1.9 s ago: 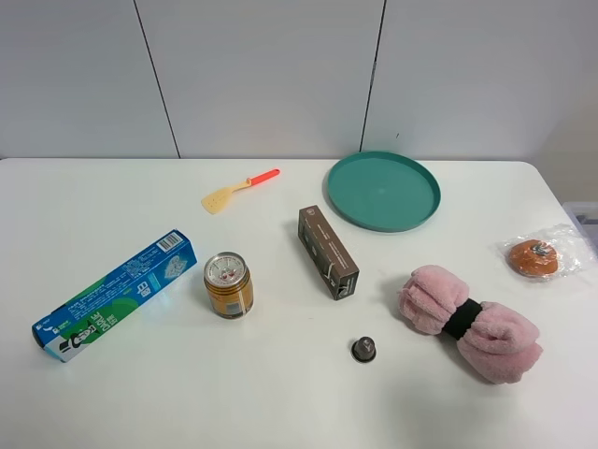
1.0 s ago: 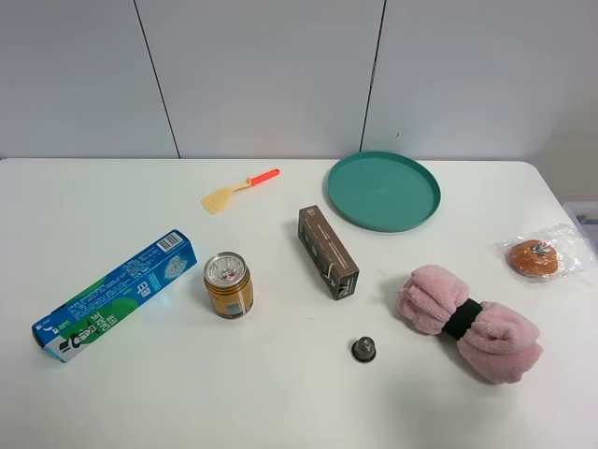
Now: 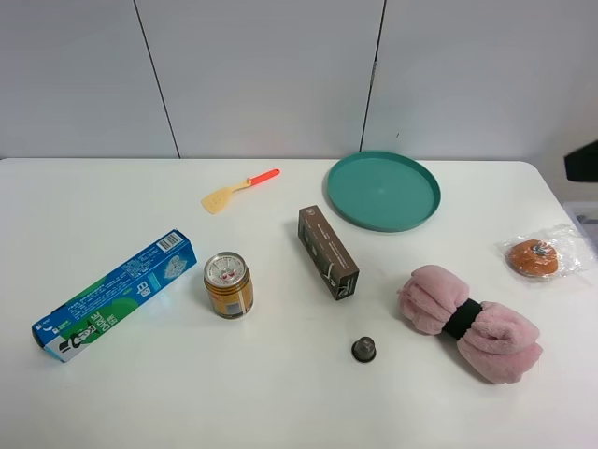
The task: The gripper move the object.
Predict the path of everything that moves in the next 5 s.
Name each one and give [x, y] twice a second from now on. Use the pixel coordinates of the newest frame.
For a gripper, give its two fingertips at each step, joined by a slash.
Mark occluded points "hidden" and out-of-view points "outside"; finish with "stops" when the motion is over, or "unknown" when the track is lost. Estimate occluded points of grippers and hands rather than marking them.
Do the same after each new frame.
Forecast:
black robot gripper: [569, 179]/[565, 159] [385, 118]/[377, 105] [222, 169]/[214, 155] [162, 214]/[204, 174] [179, 261]/[235, 211] [204, 277]/[252, 224] [210, 283]/[254, 229] [208, 298]/[250, 245] [207, 310]/[248, 257] [210, 316]/[249, 263] [212, 318]/[249, 266]

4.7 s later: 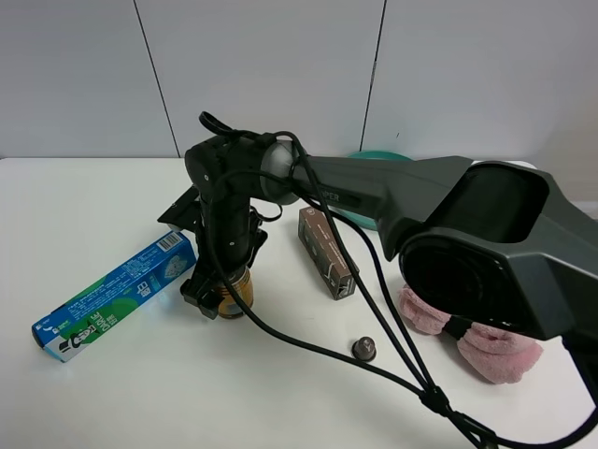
gold drink can: [229, 285] [229, 285] [229, 285] [230, 284] [234, 283] [227, 245] [221, 208] [293, 169] [361, 155] [424, 172] [455, 177]
black robot gripper: [212, 318]/[249, 266] [212, 318]/[249, 266] [212, 317]/[249, 266] [218, 310]/[244, 270] [223, 309]/[247, 269] [212, 268]/[238, 232] [200, 228]/[230, 194] [272, 183]/[304, 159] [341, 166]/[376, 147] [401, 182]/[439, 166] [431, 186]/[471, 172]

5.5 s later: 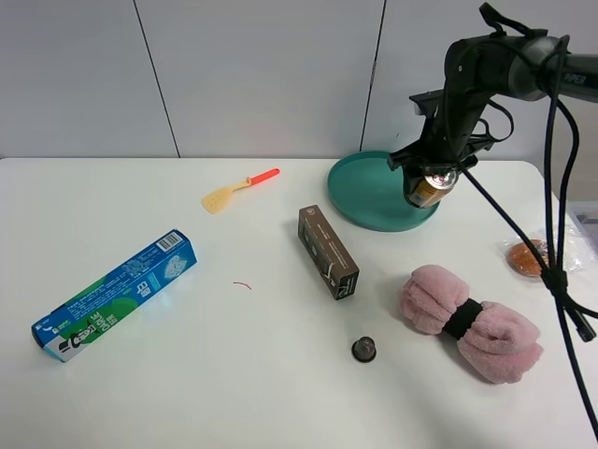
gold drink can: [432, 184] [415, 196] [408, 194] [406, 187] stops
black robot gripper: [409, 193]/[449, 181] [394, 201]/[434, 193] [389, 199]/[428, 191] [386, 193]/[426, 185] [385, 190]/[427, 184] [395, 183]/[441, 176] [435, 146]/[488, 135] [475, 103]/[537, 90] outside outside outside

